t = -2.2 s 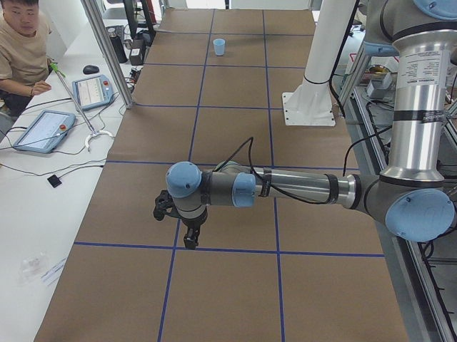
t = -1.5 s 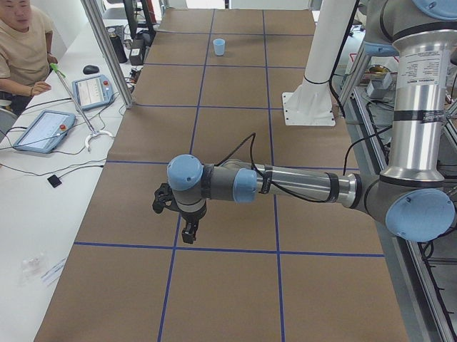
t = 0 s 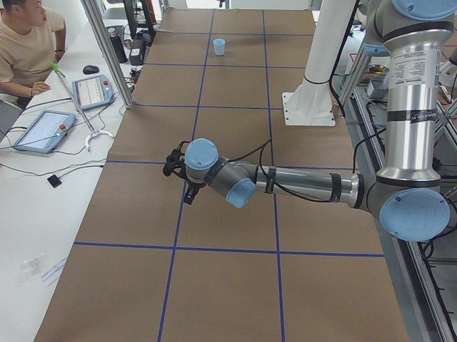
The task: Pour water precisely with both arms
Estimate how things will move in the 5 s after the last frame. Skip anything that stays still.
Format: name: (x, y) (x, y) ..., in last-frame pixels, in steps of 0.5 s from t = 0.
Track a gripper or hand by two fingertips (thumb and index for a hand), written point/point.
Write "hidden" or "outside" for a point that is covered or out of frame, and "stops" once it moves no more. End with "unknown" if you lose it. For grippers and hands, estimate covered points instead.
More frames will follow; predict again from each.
pale green bowl: hidden hidden hidden (226, 175) (226, 175) (221, 153) (214, 126) (211, 107) (212, 104) stops
robot's left gripper: (189, 199)/(200, 178) (202, 196)/(208, 177) (212, 194)/(216, 176) (218, 192)/(222, 176) (223, 185)/(224, 181) (226, 168)/(226, 167) (214, 138)/(214, 137) (210, 112)/(210, 112) (211, 105)/(211, 104) (212, 109)/(213, 105) (205, 106)/(209, 94)

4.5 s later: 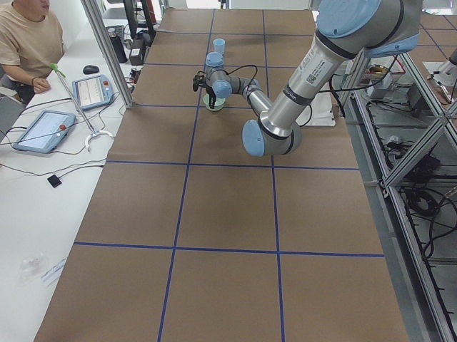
human hand on the left: (46, 80)/(51, 86) (46, 80)/(51, 86) (46, 76)/(51, 82) (46, 71)/(51, 75) (45, 70)/(50, 74) (45, 70)/(50, 74) (44, 69)/(49, 73) (44, 69)/(49, 74) (44, 70)/(49, 74) (59, 70)/(64, 72) (82, 70)/(89, 69)
human hand on the right: outside outside outside (59, 51)/(59, 58) (55, 55)/(54, 62) (52, 59)/(49, 65) (49, 62)/(45, 68) (49, 62)/(46, 68) (49, 62)/(46, 68) outside outside
robot's left gripper: (212, 109)/(213, 106) (205, 106)/(209, 94) (195, 131)/(204, 118) (179, 175)/(194, 160) (179, 220)/(193, 201) (181, 226)/(195, 206) (183, 228)/(197, 208) stops
robot's right gripper: (222, 11)/(219, 5) (221, 11)/(219, 5) (220, 14)/(219, 9) (220, 29)/(221, 24) (225, 44)/(228, 37) (226, 44)/(232, 38) (224, 48)/(229, 42) (221, 53)/(226, 46) (219, 54)/(224, 47) (213, 51)/(219, 44) (210, 51)/(216, 45)

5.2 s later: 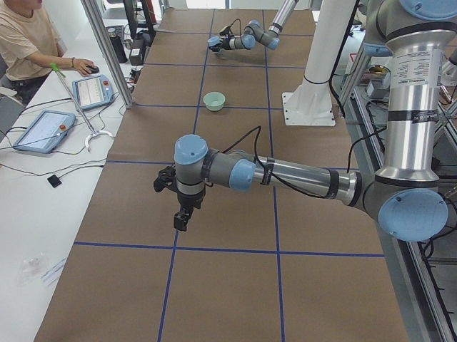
light blue cup: (214, 44) (211, 42) (209, 44) (212, 51) (215, 59) (217, 69) (219, 80) (221, 81) (222, 82) (221, 79) (218, 78)
robot's left gripper: (184, 229)/(197, 209) (186, 234)/(198, 213) (192, 245)/(199, 220) (195, 250)/(201, 223) (195, 250)/(201, 224) (195, 251)/(201, 224) (196, 253)/(202, 226) (196, 255)/(202, 228) stops
robot's right gripper: (209, 50)/(215, 44) (205, 48)/(210, 42) (205, 51)/(208, 46) (208, 56)/(208, 51) (216, 69)/(212, 63) (220, 81)/(212, 75) (222, 91)/(215, 85) (226, 93)/(218, 87) (228, 91)/(222, 85) (228, 88)/(222, 81) (228, 87)/(222, 80)

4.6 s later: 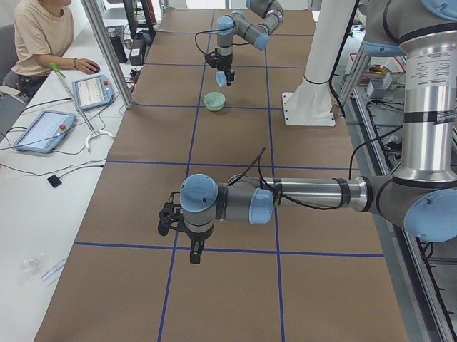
light blue cup: (221, 78) (217, 78) (213, 77) (210, 70) (207, 56) (204, 43) (207, 44) (211, 45) (215, 46) (217, 50) (218, 53)
robot's right gripper: (228, 87)/(222, 81) (227, 87)/(221, 80) (224, 88)/(218, 82) (211, 83)/(206, 78) (205, 71)/(202, 67) (200, 50)/(201, 46) (203, 45)/(206, 39) (208, 49)/(210, 43) (210, 53)/(213, 46) (211, 52)/(215, 44) (210, 49)/(213, 42)

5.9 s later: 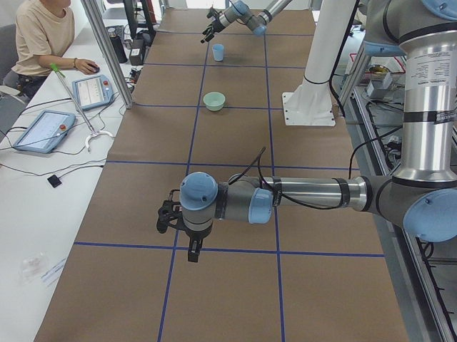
human hand on the left: (91, 69)/(99, 68) (91, 69)/(99, 68) (91, 69)/(99, 68) (91, 69)/(99, 68) (91, 69)/(99, 68) (91, 68)/(99, 68) (89, 66)/(95, 65) (69, 50)/(74, 46) (49, 34)/(53, 28) (31, 19)/(33, 11) (26, 21)/(28, 13)
robot's left gripper: (195, 255)/(201, 228) (193, 254)/(199, 227) (192, 253)/(199, 226) (181, 237)/(188, 212) (166, 192)/(175, 172) (168, 176)/(179, 159) (188, 142)/(192, 126) (205, 120)/(205, 106) (210, 112)/(208, 100) (214, 111)/(214, 104) (214, 106)/(214, 106)
robot's right gripper: (201, 45)/(203, 37) (204, 28)/(203, 20) (211, 9)/(209, 2) (224, 7)/(222, 1) (227, 9)/(225, 3) stops

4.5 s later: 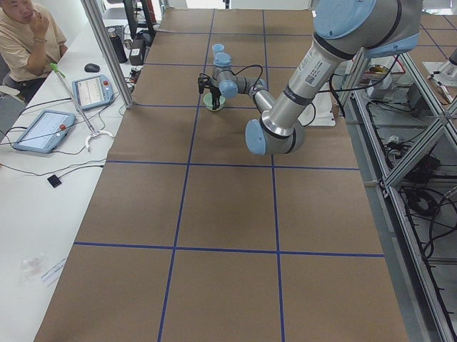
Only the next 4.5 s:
pale green bowl: (214, 101) (212, 100) (210, 100) (207, 131) hidden hidden hidden hidden hidden (210, 202)
human hand on the left: (31, 19)/(34, 11) (27, 21)/(28, 13) (22, 23)/(24, 15) (21, 22)/(22, 14) (23, 22)/(25, 14) (25, 23)/(27, 14) (27, 23)/(30, 14) (26, 23)/(28, 14) (24, 24)/(26, 15) (22, 24)/(24, 16)
robot's left gripper: (214, 111)/(213, 104) (215, 106)/(215, 106) (211, 107)/(211, 107) (204, 140)/(205, 139) (203, 177)/(203, 177) (202, 204)/(202, 204) (201, 209)/(204, 204) (185, 217)/(194, 198) (172, 230)/(183, 209) (160, 242)/(175, 219)

